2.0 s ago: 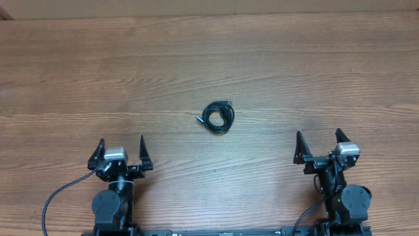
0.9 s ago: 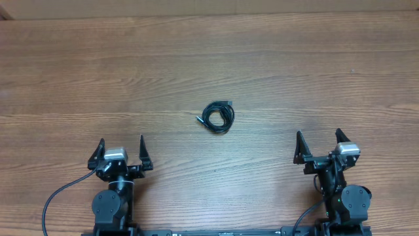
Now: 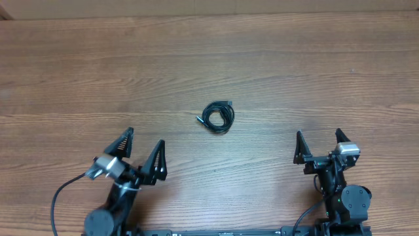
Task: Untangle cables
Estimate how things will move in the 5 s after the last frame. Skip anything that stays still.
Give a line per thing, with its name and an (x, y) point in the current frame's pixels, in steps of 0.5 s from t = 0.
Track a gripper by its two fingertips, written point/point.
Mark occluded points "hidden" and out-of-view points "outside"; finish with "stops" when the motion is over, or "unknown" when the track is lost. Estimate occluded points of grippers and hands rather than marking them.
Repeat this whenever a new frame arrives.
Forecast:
black USB cable: (218, 117) (218, 117) (218, 117) (218, 117) (218, 117) (216, 117) (211, 119) (199, 113) (197, 111) (211, 114) (213, 116)
thin black cable with white tag: (218, 117) (218, 117) (218, 117) (218, 117) (218, 117) (216, 118) (211, 119) (199, 114) (197, 112) (212, 117) (213, 120)
thick black cable with silver plug: (217, 118) (217, 118) (217, 118) (217, 118) (217, 118) (215, 119) (211, 120) (198, 115) (197, 114) (213, 119) (213, 121)
robot's left gripper: (132, 128)/(161, 140) (108, 115)/(147, 121) (152, 113)/(181, 104) (178, 106)/(207, 107) (182, 95)/(211, 96) (166, 97)/(198, 96) (159, 97)/(191, 96) (172, 102)/(195, 102) (177, 103)/(190, 103) (186, 108)/(186, 108) (185, 107)/(190, 106)
robot's right gripper: (300, 132)/(336, 129) (300, 132)/(336, 129) (300, 132)/(336, 129) (282, 163)/(303, 132) (293, 122)/(322, 117) (228, 113)/(244, 119) (225, 124)/(228, 126) (209, 111)/(209, 111) (203, 104)/(203, 104) (204, 104)/(204, 104) (221, 106)/(221, 106)

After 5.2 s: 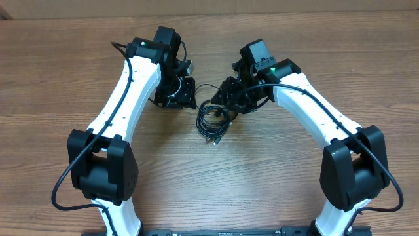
black USB cable: (213, 117) (214, 114) (214, 112) (218, 109) (234, 106) (243, 90) (230, 81) (234, 90) (247, 94) (255, 92) (256, 104)
thin black cable with white tag: (213, 121) (214, 119) (214, 116) (217, 116) (232, 125) (233, 117) (221, 117) (226, 122) (232, 123) (231, 126) (230, 127)
thick black cable with silver plug: (213, 123) (213, 120) (213, 118) (217, 119) (233, 128) (232, 113) (217, 117) (222, 127) (228, 127) (227, 131) (227, 132)
robot's left gripper: (184, 107)/(194, 106) (182, 106)/(199, 105) (182, 105)/(199, 104) (197, 103)/(207, 102) (186, 98)/(197, 93) (184, 100)/(198, 94) (184, 100)/(198, 94) (183, 100)/(198, 94) stops
robot's right gripper: (214, 102)/(225, 106) (221, 85)/(236, 88) (224, 96)/(224, 96) (207, 77)/(207, 77) (237, 29)/(237, 29) outside (235, 15)/(235, 15) (259, 11)/(259, 11) (229, 16)/(229, 16) (289, 1)/(289, 1) (306, 58)/(316, 68)

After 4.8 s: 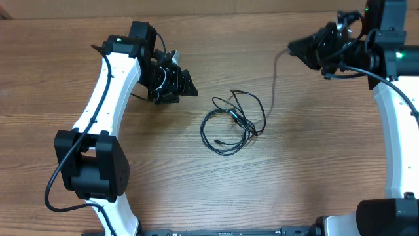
black USB cable: (255, 102) (258, 107) (263, 105) (263, 104) (263, 105) (260, 96) (256, 71) (252, 46) (229, 62) (232, 66) (216, 78)
thin black cable with white tag: (230, 127) (230, 127) (230, 127) (230, 126) (230, 126) (231, 119) (234, 101) (236, 82) (237, 140) (219, 123) (217, 121)
thick black cable with silver plug: (227, 132) (227, 132) (227, 132) (227, 132) (227, 132) (227, 124) (230, 105) (232, 85) (229, 151) (226, 128) (226, 128)
robot's left gripper: (180, 100)/(197, 94) (180, 100)/(197, 93) (174, 100)/(190, 92) (160, 101)/(181, 89) (160, 101)/(181, 89) (159, 101)/(182, 89) (158, 102)/(183, 88) (158, 102)/(183, 88) (158, 102)/(183, 88) (163, 101)/(188, 88) (186, 90)/(200, 89)
robot's right gripper: (292, 50)/(293, 51) (271, 71)/(293, 79) (225, 104)/(248, 97) (232, 98)/(254, 90) (222, 103)/(237, 94) (224, 107)/(232, 103) (210, 83)/(210, 83) outside outside (240, 5)/(240, 5) (230, 15)/(230, 15)

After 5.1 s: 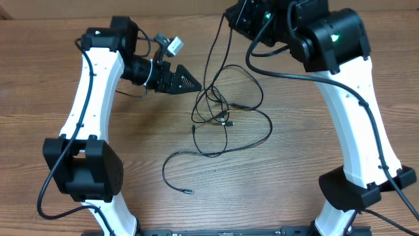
black USB cable: (213, 80) (206, 86) (205, 88) (204, 87) (204, 87) (203, 83) (202, 79) (208, 45) (205, 32) (201, 22) (191, 18)
robot's left gripper: (186, 86)/(201, 86) (205, 65)/(217, 75) (216, 61)/(222, 65) (217, 59)/(222, 62) (217, 54)/(221, 57) (218, 54)/(220, 54) (213, 39)/(213, 39) outside outside outside outside
robot's right gripper: (228, 17)/(228, 17) (219, 25)/(219, 25) (222, 29)/(222, 29) (223, 28)/(223, 28) (224, 28)/(224, 28) (225, 28)/(225, 28) (232, 24)/(262, 47) (313, 28)/(342, 55) (337, 27)/(364, 56) stops

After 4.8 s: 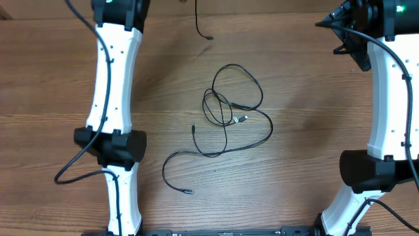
black USB cable: (199, 14) (174, 25) (151, 30) (128, 33) (106, 36) (107, 36) (107, 36) (103, 36) stops
robot's left gripper: outside outside (51, 8)/outside (26, 57)/(44, 34) (109, 43)/(129, 31) (141, 31)/(164, 27) (152, 41)/(174, 42) (144, 42)/(148, 43) (114, 43)/(135, 40) (161, 58)/(184, 47) (204, 89)/(224, 89)

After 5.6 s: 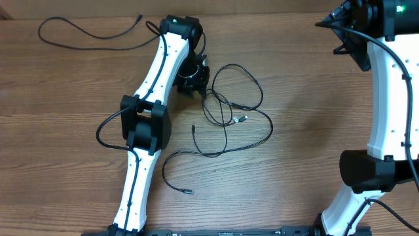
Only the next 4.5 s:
thin black cable with white tag: (218, 120) (218, 120) (208, 93) (213, 62) (229, 43) (170, 64) (124, 71) (98, 89) (78, 104) (79, 106)
thick black cable with silver plug: (226, 128) (226, 128) (216, 128) (215, 129) (223, 129) stops
robot's left gripper: (195, 97)/(205, 97) (205, 95)/(205, 95) (196, 65)/(196, 65) outside outside outside outside (25, 37)/(25, 37) (16, 97)/(25, 74) (54, 104)/(71, 83)

